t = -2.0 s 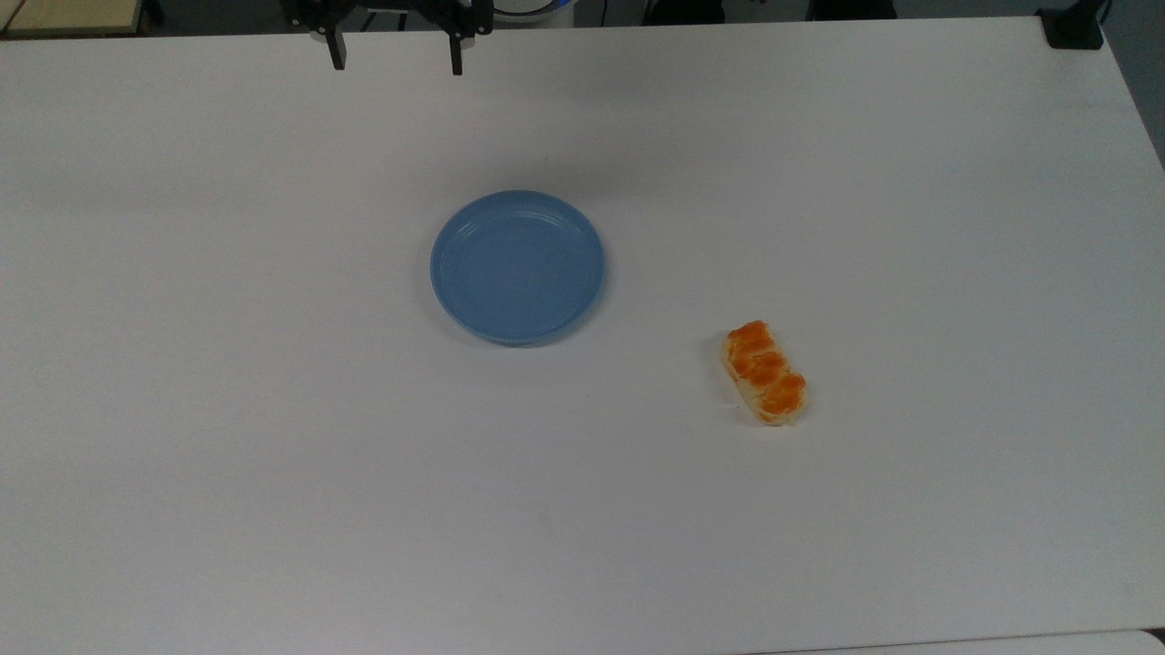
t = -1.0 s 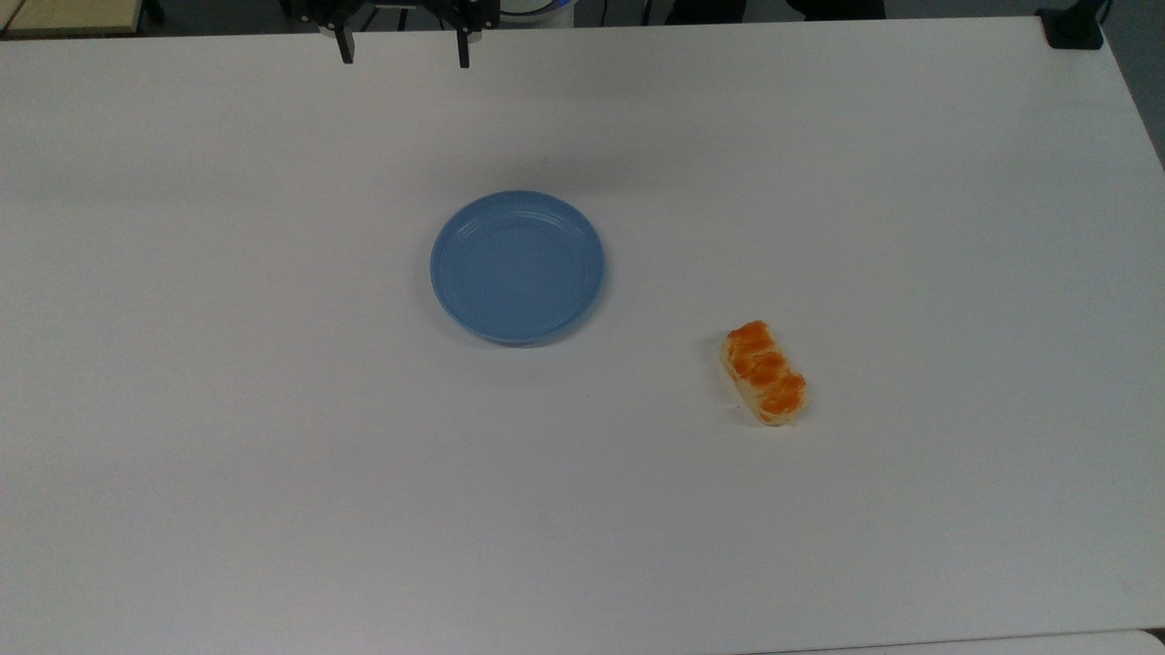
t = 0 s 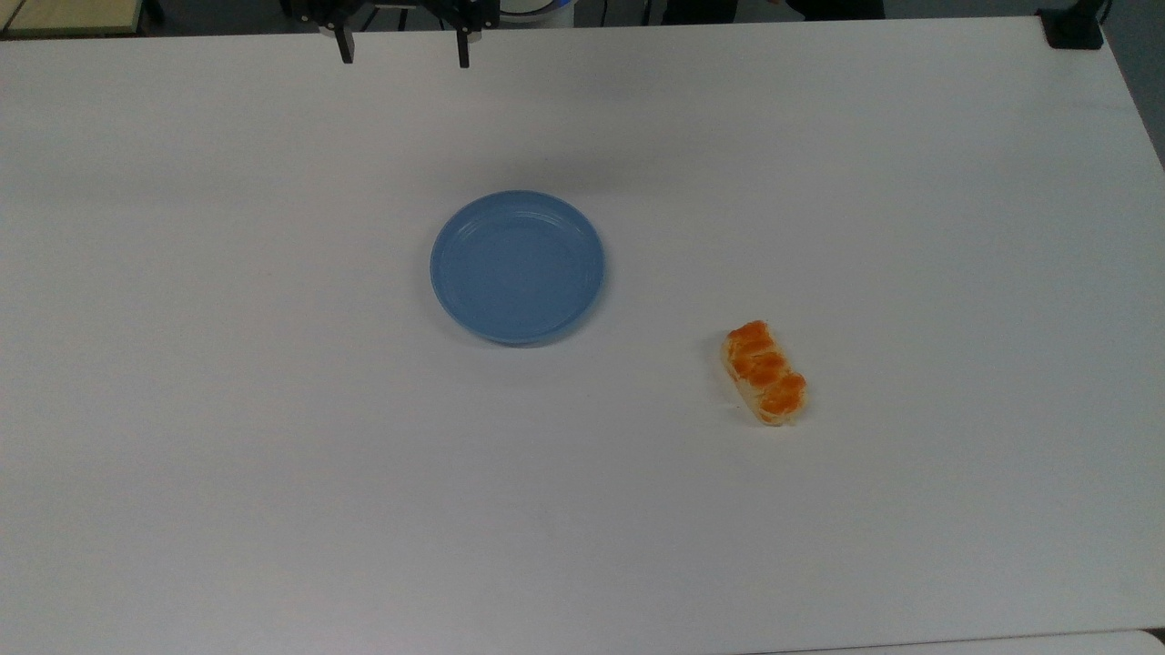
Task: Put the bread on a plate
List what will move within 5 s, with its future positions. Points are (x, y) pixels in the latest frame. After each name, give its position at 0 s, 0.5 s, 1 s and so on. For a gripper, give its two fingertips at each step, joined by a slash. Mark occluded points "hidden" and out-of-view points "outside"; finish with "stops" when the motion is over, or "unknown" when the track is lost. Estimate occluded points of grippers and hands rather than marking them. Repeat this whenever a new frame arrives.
gripper: (353, 56)/(458, 60) (352, 56)/(458, 60) (352, 56)/(458, 60) (352, 56)/(458, 60) (352, 56)/(458, 60) (374, 63)/(478, 65) (380, 65)/(483, 71) (454, 104)/(551, 107) (598, 222)/(687, 211) (653, 281)/(738, 262) (707, 341)/(786, 318)

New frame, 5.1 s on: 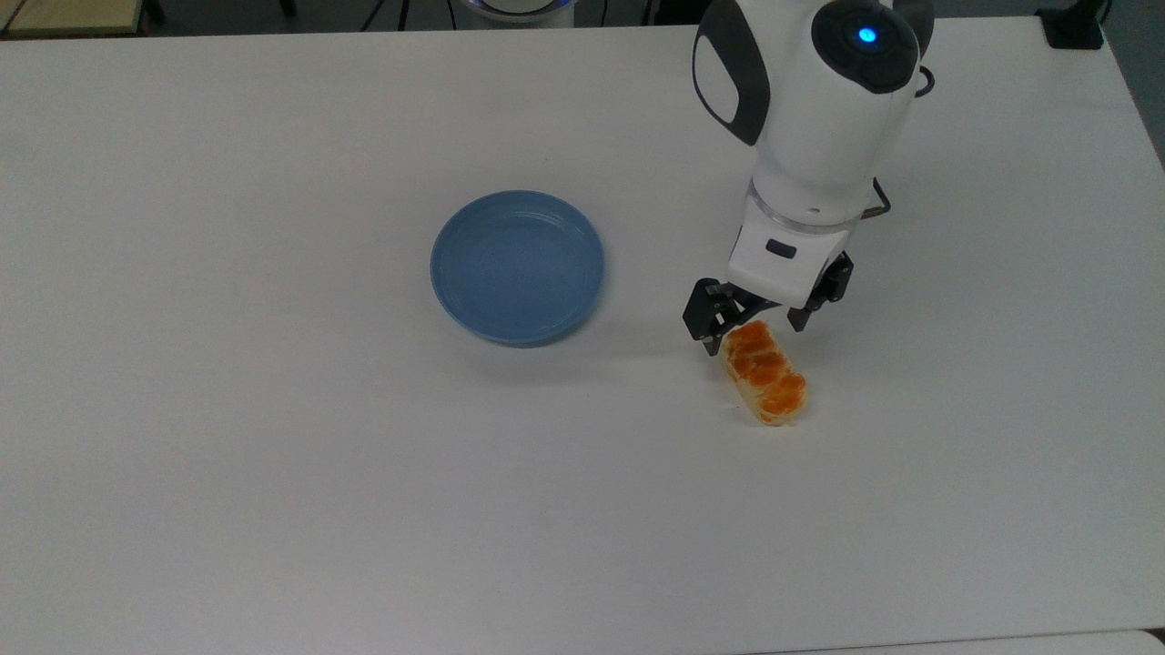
golden bread roll: (764, 373) (764, 373) (765, 373) (768, 373) (773, 373) (752, 350) (617, 231) (521, 186) (514, 223) (521, 246) (531, 251)
gripper: (713, 346)/(792, 324) (752, 350)/(830, 332) (749, 359)/(823, 343) (748, 369)/(802, 357) (758, 368)/(794, 360) (733, 342)/(772, 336) (594, 218)/(640, 219) (483, 156)/(529, 161) (493, 204)/(534, 209) (501, 226)/(539, 233) (482, 219)/(555, 238)

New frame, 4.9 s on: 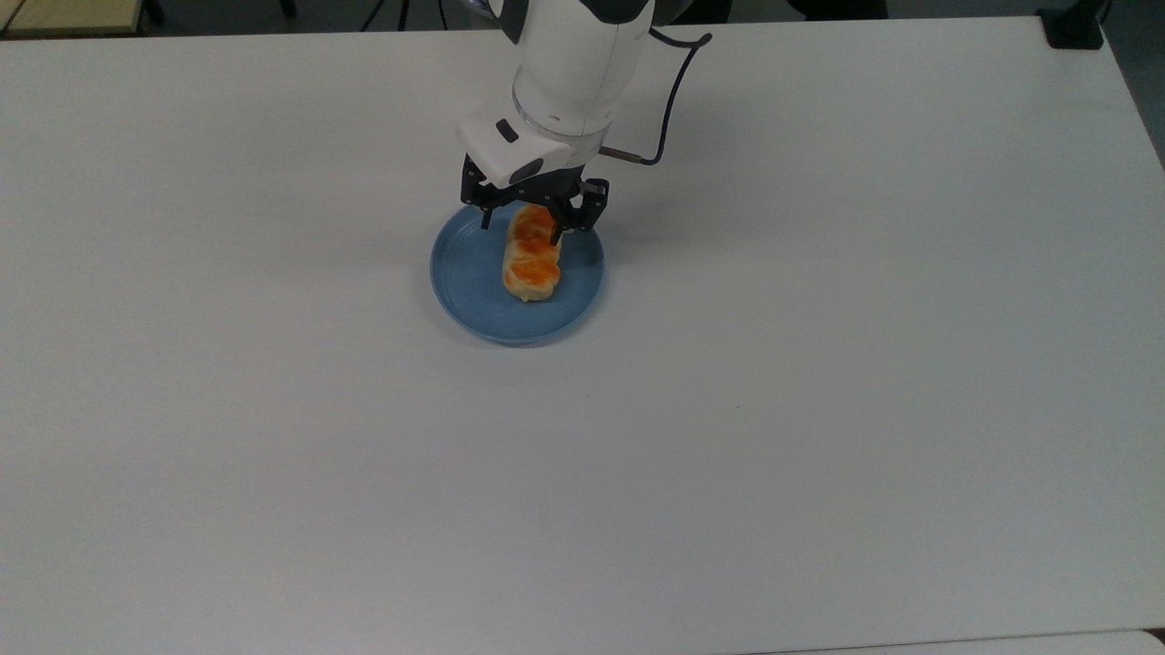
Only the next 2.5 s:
gripper: (490, 223)/(550, 238) (470, 214)/(549, 237) (368, 60)/(469, 83) outside (292, 5)/(404, 18) (298, 8)/(410, 16)

